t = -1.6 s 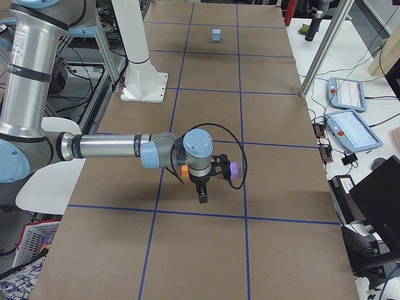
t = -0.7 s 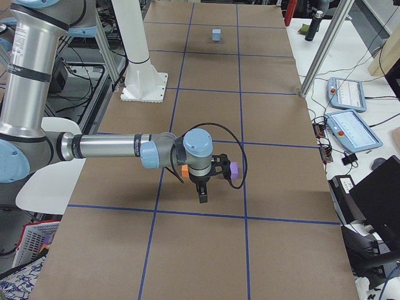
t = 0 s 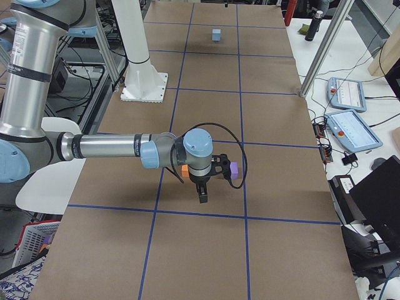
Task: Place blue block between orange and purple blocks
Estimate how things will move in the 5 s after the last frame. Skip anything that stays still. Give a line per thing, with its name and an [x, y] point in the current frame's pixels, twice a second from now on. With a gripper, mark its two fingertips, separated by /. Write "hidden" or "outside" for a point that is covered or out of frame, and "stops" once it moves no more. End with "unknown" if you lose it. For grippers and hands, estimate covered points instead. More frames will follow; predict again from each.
light blue block: [216, 35] [216, 35] [216, 35] [217, 35] [219, 36] [222, 37] [221, 48] [218, 66] [216, 82] [215, 89] [215, 89]
robot's left gripper: [229, 3]/[226, 8] [226, 20]/[224, 25] [221, 29]/[219, 33] [217, 32]/[216, 37] [217, 35]/[215, 40] [219, 36]/[218, 40] [223, 45]/[222, 49] [217, 72]/[217, 77] [215, 87]/[215, 92] [218, 83]/[218, 91] [223, 56]/[221, 64]
robot's right gripper: [199, 178]/[203, 199] [199, 178]/[203, 199] [199, 178]/[203, 199] [199, 178]/[203, 199] [199, 178]/[203, 199] [199, 178]/[203, 199] [199, 178]/[203, 199] [199, 179]/[202, 199] [199, 179]/[202, 199] [200, 177]/[204, 197] [211, 160]/[214, 180]

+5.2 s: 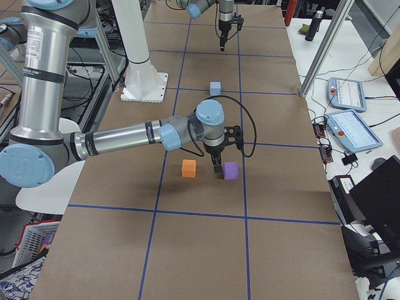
light blue block: [215, 89] hidden hidden hidden [215, 89] [215, 89] [216, 89] [222, 89] [222, 111] [219, 144] [216, 156]
robot's left gripper: [225, 43]/[222, 51] [231, 11]/[226, 18] outside outside outside outside outside outside stops
robot's right gripper: [215, 150]/[218, 169] [224, 116]/[225, 132] [216, 87]/[216, 99] [211, 80]/[211, 90] [214, 81]/[214, 91] [213, 85]/[214, 95] [214, 87]/[214, 94] [220, 86]/[220, 92] [227, 100]/[229, 107] [221, 140]/[222, 149] [213, 160]/[212, 170]

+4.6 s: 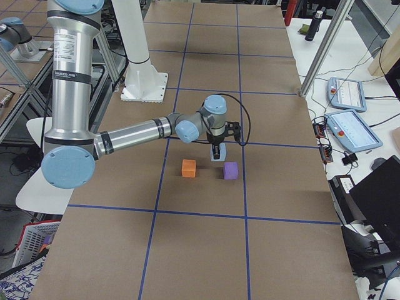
light blue block: [218, 152] [216, 158] [214, 163] [212, 166] [212, 166] hidden hidden hidden hidden hidden hidden
robot's right gripper: [217, 147]/[217, 157] [213, 163]/[212, 174] [211, 166]/[210, 175] [208, 156]/[208, 172] [209, 158]/[211, 176] [208, 170]/[213, 190] [200, 181]/[205, 201] stops

